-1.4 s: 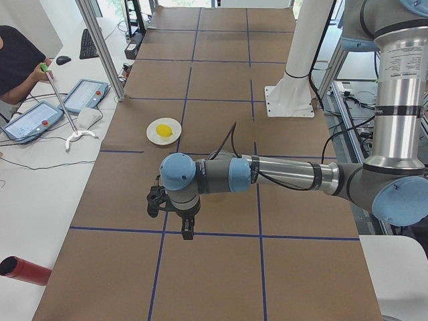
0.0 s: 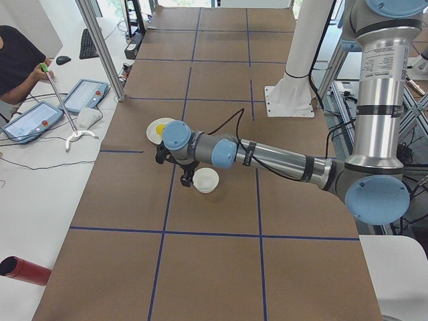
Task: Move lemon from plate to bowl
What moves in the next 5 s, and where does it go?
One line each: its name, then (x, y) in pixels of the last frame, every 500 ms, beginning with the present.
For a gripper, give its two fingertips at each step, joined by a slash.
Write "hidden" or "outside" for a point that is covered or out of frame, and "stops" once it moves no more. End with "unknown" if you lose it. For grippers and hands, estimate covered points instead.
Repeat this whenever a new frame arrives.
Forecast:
yellow lemon: (164, 130) (164, 130) (164, 130) (164, 130) (164, 130) (164, 131) (165, 131) (165, 131) (167, 134) (182, 149) (197, 165)
black robot gripper: (185, 187)/(189, 181) (174, 166)/(179, 161) (163, 146)/(170, 141) (154, 132)/(163, 127) (151, 134)/(161, 129) (155, 135)/(163, 130) (158, 136)/(167, 130) (157, 135)/(167, 130) (159, 138)/(169, 132) (174, 154)/(183, 148) (188, 170)/(197, 164)

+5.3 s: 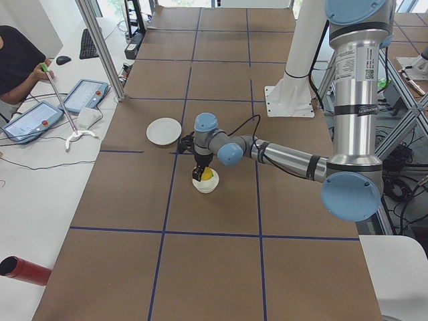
black robot gripper: (197, 180)/(205, 173) (200, 181)/(208, 174) (202, 183)/(210, 176) (204, 184)/(211, 176) (205, 183)/(212, 176) (206, 182)/(212, 175) (202, 185)/(207, 178) (197, 202)/(201, 194) (202, 217)/(205, 210) (206, 233)/(208, 226) (207, 240)/(208, 233)

